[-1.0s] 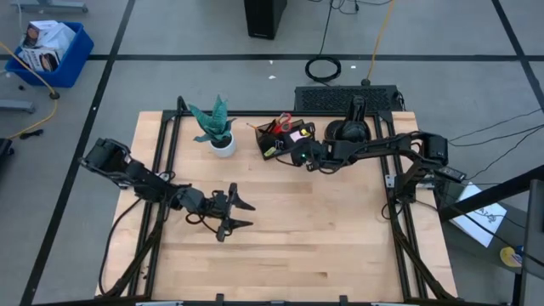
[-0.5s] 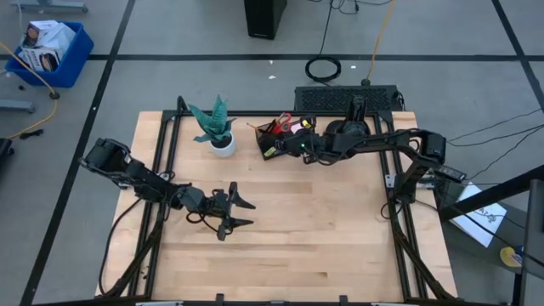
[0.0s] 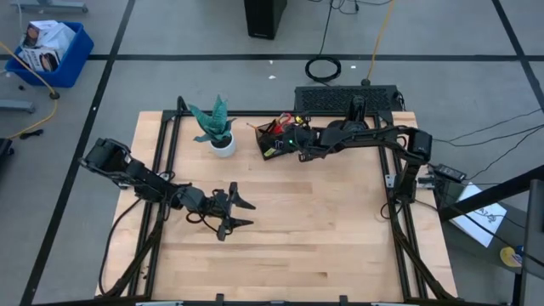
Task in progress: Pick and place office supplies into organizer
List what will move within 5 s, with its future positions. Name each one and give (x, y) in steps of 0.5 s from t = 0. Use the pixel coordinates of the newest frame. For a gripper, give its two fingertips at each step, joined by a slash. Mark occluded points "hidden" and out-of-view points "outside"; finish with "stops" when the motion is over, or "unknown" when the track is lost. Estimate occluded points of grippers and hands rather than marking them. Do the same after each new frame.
robot's left gripper: (256, 209)/(253, 222) (256, 210)/(253, 224) (256, 210)/(253, 223) (256, 209)/(253, 223) (256, 198)/(256, 211) (258, 198)/(257, 211) (248, 192)/(248, 204) (234, 186)/(234, 198) (230, 182)/(229, 194) (225, 177)/(224, 189) (220, 175)/(219, 188)
robot's right gripper: (298, 130)/(298, 130) (295, 131)/(295, 131) (294, 137)/(293, 133) (300, 140)/(297, 128) (290, 151)/(290, 135) (297, 213)/(291, 196) (323, 220)/(316, 204) (331, 213)/(325, 196) (335, 208)/(329, 191) (341, 206)/(335, 189) (347, 205)/(340, 188)

